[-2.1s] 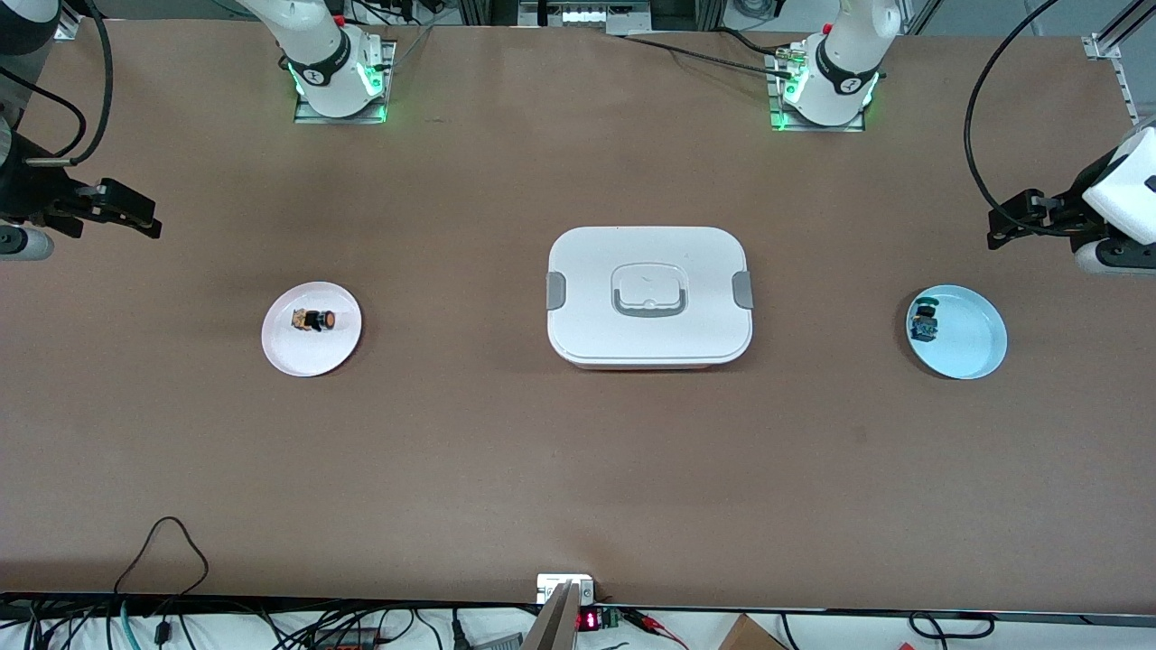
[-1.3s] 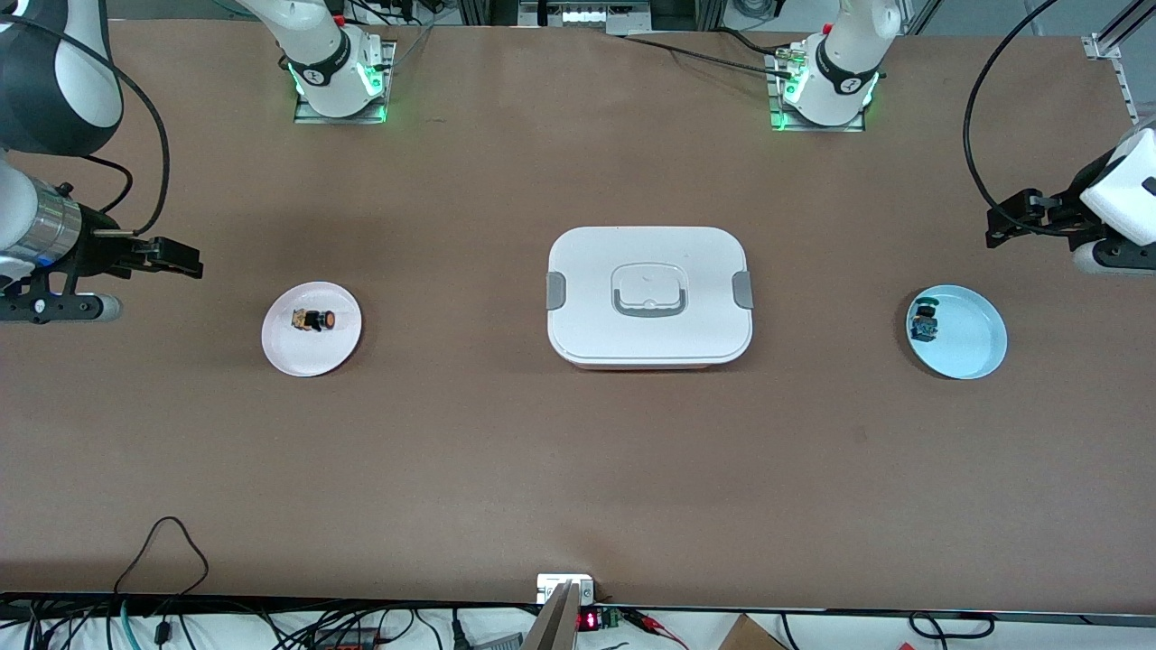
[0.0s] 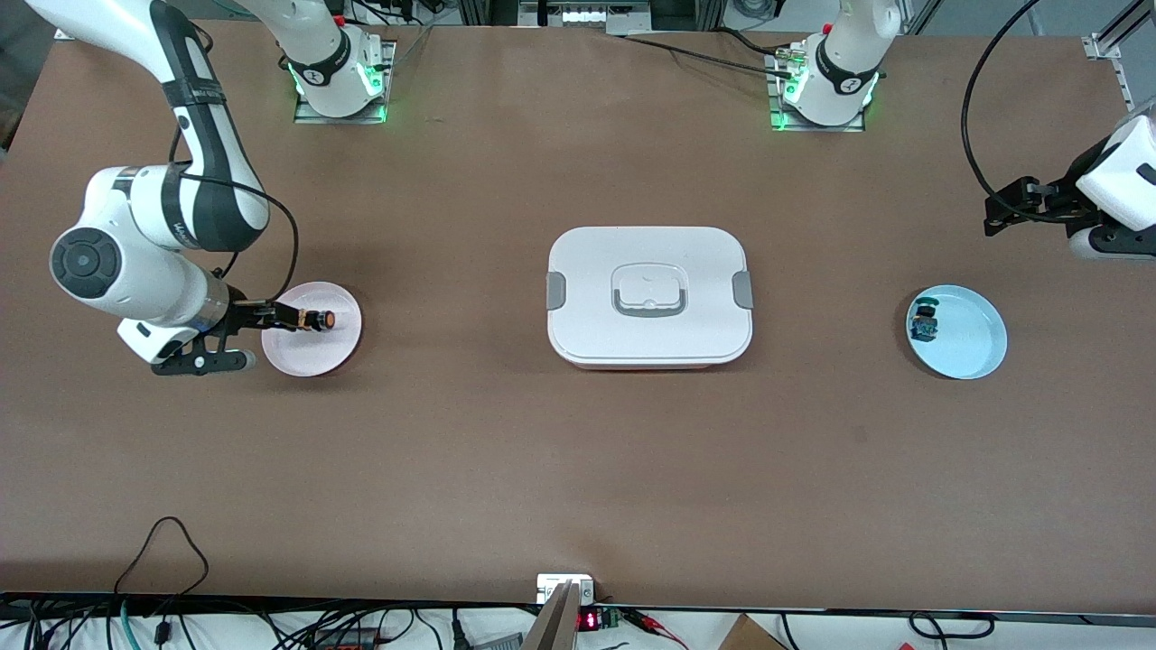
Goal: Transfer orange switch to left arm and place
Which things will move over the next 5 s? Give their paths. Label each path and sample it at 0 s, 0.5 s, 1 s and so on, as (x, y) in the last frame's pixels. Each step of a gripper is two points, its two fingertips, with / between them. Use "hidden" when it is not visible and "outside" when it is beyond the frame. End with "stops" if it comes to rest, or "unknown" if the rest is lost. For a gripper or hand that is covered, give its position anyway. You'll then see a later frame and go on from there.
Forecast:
robot's right gripper: (238, 328)/(291, 325) (259, 323)/(308, 316) (267, 330)/(314, 322) (272, 330)/(318, 322) (282, 327)/(327, 320) (287, 324)/(331, 318) (290, 319)/(333, 313) (295, 316)/(332, 311) (296, 318)/(329, 313) (281, 329)/(316, 323) (263, 340)/(302, 328)

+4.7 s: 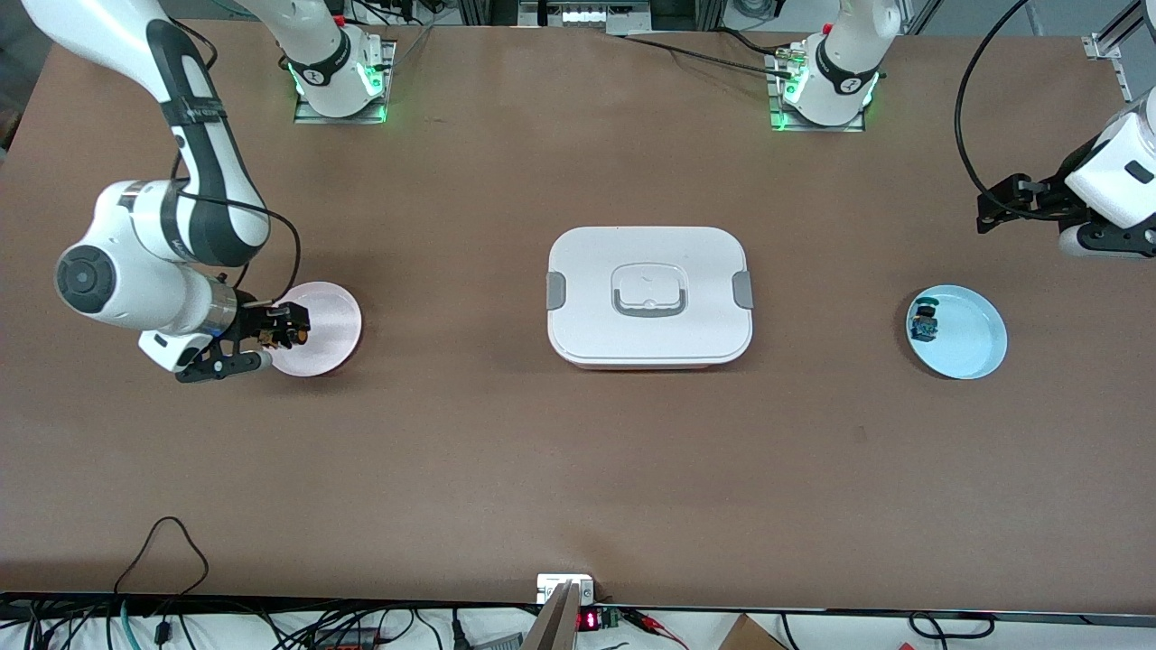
orange and black switch: (287, 327) (310, 333) (342, 333) (400, 319) (488, 275) (561, 246) (607, 229) (638, 216) (647, 213) stops
robot's left gripper: (982, 226)/(1057, 230) (983, 226)/(1057, 230) (981, 227)/(1056, 230) (969, 226)/(1045, 232) (948, 190)/(1018, 202) (860, 180)/(882, 202) (796, 197)/(789, 214) (699, 200)/(701, 217) (679, 201)/(681, 214) (657, 207)/(660, 216) (649, 216)/(651, 220)
robot's right gripper: (267, 333)/(304, 326) (269, 345)/(310, 329) (326, 344)/(362, 317) (387, 343)/(412, 297) (488, 303)/(502, 247) (574, 270)/(576, 212) (620, 258)/(618, 200) (651, 246)/(649, 188) (660, 246)/(658, 188) stops

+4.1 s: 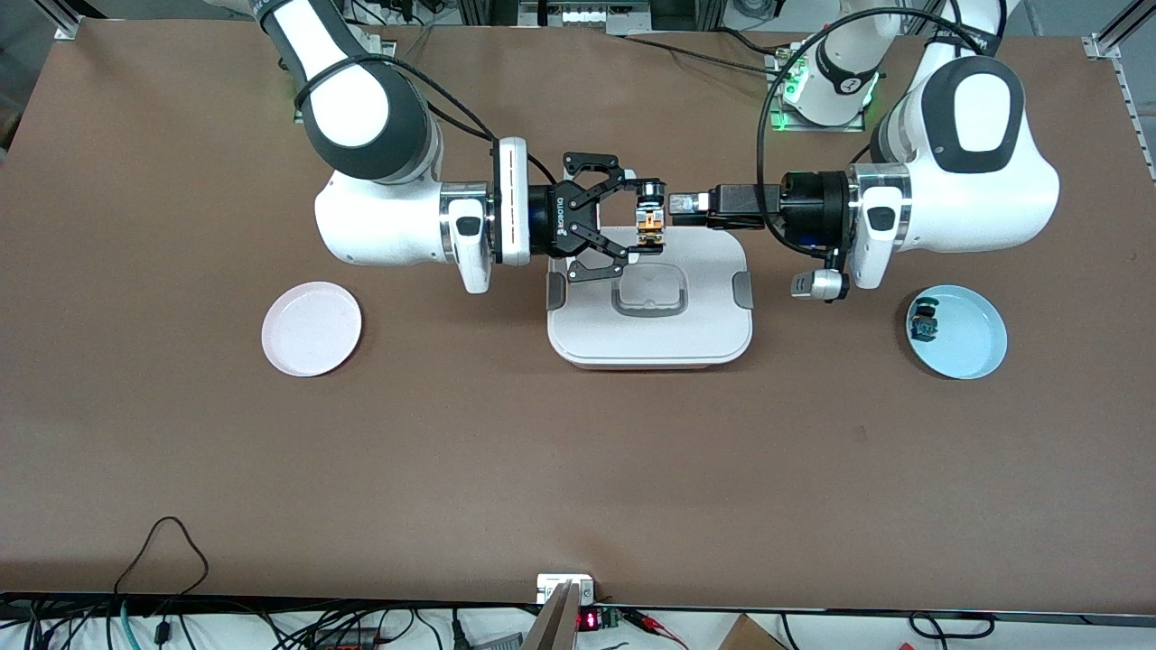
orange and black switch: (648, 213) (648, 214) (648, 216) (655, 218) (700, 227) (774, 235) (879, 242) (983, 249) (983, 283) (976, 314) (974, 329)
robot's left gripper: (672, 204)/(674, 216) (653, 210)/(656, 217) (648, 217)/(650, 221) (645, 216)/(647, 221) (669, 227)/(673, 234) (779, 232)/(786, 239) (883, 226)/(903, 230) (972, 251)/(998, 252) (964, 294)/(988, 296) (965, 318)/(987, 320) (962, 330)/(984, 333)
robot's right gripper: (662, 245)/(659, 187) (662, 245)/(659, 186) (662, 248)/(659, 190) (660, 253)/(657, 175) (654, 259)/(652, 180) (593, 301)/(595, 222) (503, 346)/(510, 269) (437, 362)/(449, 293) (406, 342)/(429, 290) (345, 318)/(388, 291) (256, 277)/(317, 268)

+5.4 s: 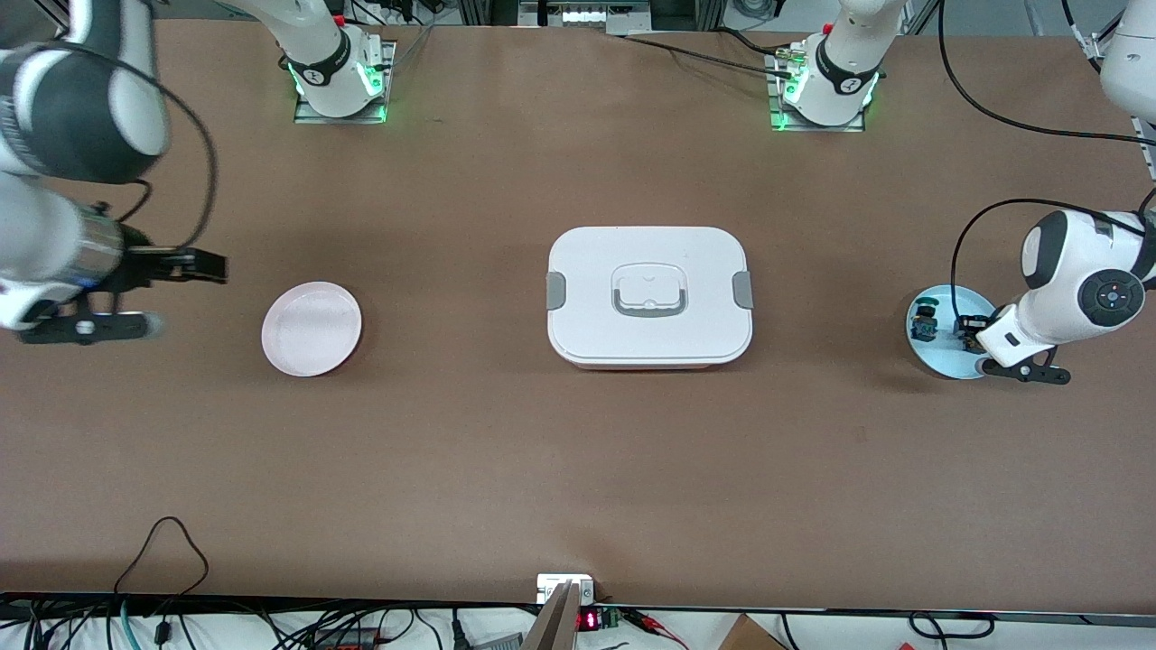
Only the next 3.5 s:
robot's left gripper: (962, 334)/(998, 338) (980, 343)/(1040, 351) (996, 320)/(1069, 333) (971, 286)/(1049, 299) (993, 242)/(1064, 246) (973, 231)/(1039, 234) (972, 223)/(1037, 225) (985, 224)/(1054, 225)
robot's right gripper: (145, 280)/(214, 278) (103, 285)/(173, 283) (117, 289)/(185, 285) (116, 276)/(183, 274) (115, 271)/(182, 270) stops

